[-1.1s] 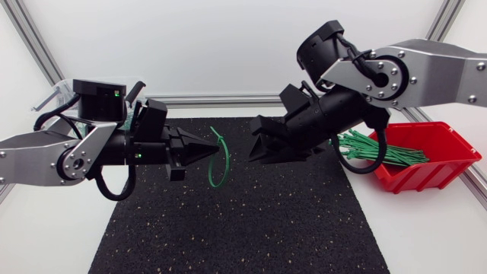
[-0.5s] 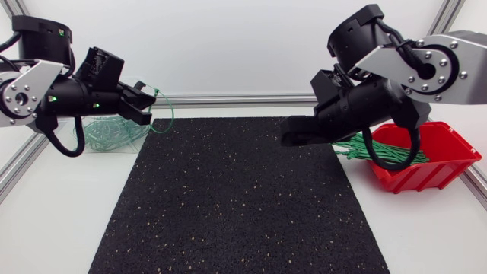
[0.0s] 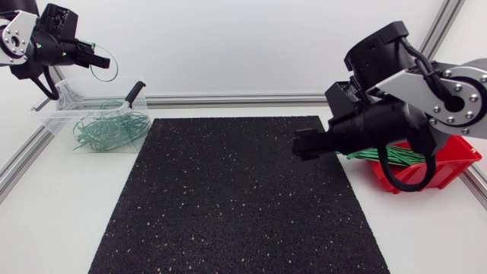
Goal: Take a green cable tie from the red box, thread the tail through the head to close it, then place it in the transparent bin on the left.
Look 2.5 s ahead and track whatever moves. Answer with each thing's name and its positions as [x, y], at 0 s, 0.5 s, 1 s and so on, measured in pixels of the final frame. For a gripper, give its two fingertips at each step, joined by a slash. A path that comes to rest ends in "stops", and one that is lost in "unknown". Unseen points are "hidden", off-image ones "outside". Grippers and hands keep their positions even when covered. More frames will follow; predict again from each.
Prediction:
looped green cable tie: [103, 62] [106, 88] [107, 109] stops
robot's left gripper: [94, 53]/[94, 53] [78, 70]/[93, 74] [52, 60]/[91, 70] [1, 47]/[58, 59] outside/[41, 97] outside/[48, 128]
robot's right gripper: [289, 152]/[320, 148] [301, 151]/[336, 144] [329, 142]/[368, 136] [367, 155]/[409, 150] [394, 169]/[442, 163] [398, 164]/[448, 159]

